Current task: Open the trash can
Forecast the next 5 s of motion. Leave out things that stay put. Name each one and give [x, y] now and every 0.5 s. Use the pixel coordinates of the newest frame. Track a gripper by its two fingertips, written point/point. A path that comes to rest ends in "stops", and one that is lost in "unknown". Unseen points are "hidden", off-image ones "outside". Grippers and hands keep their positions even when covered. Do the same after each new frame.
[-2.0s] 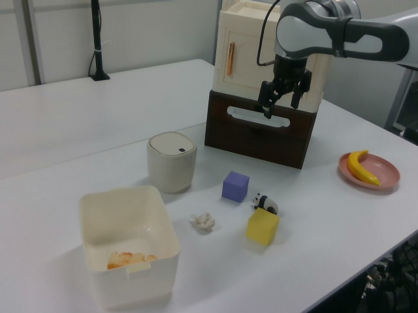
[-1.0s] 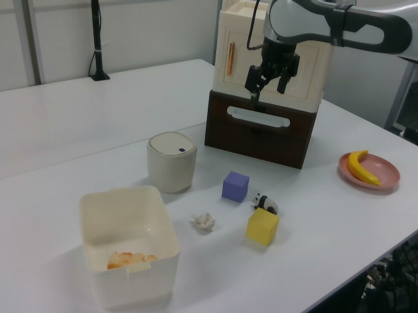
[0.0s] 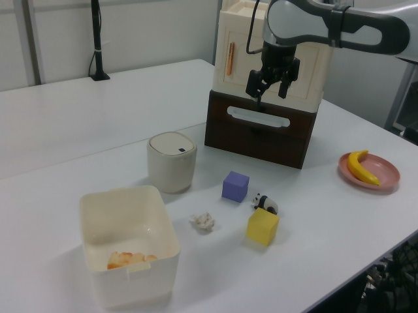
gripper: [281, 98]/[257, 108] [282, 100]/[258, 110] [282, 103]/[257, 114] [283, 108]/[258, 118] [284, 106]/[261, 116] [274, 111]/[272, 112] [267, 106]/[267, 106] [242, 107]/[242, 108] [213, 127]/[213, 127] [201, 130]/[200, 130] [189, 139]/[189, 139]

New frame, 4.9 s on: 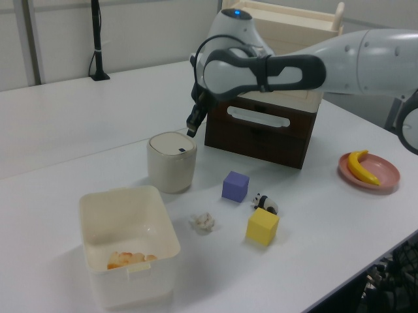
beige trash can lid: [172, 143] [172, 143] [172, 143] [172, 143] [172, 143] [172, 144] [172, 144] [166, 136] [163, 123] stops
gripper: [191, 135]/[191, 135] [188, 142]/[188, 142] [185, 144]/[185, 144] [181, 140]/[180, 140] [180, 145]/[180, 145] [180, 148]/[180, 148] [180, 148]/[180, 148] [175, 130]/[175, 130] [183, 95]/[183, 95] [245, 83]/[244, 83] [278, 107]/[278, 107]

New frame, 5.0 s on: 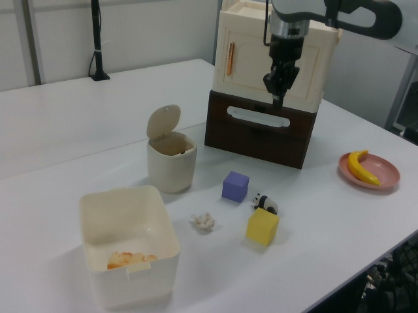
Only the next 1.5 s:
gripper: [277, 108]/[277, 108] [261, 107]/[260, 108] [273, 96]/[257, 103] [282, 92]/[259, 102]

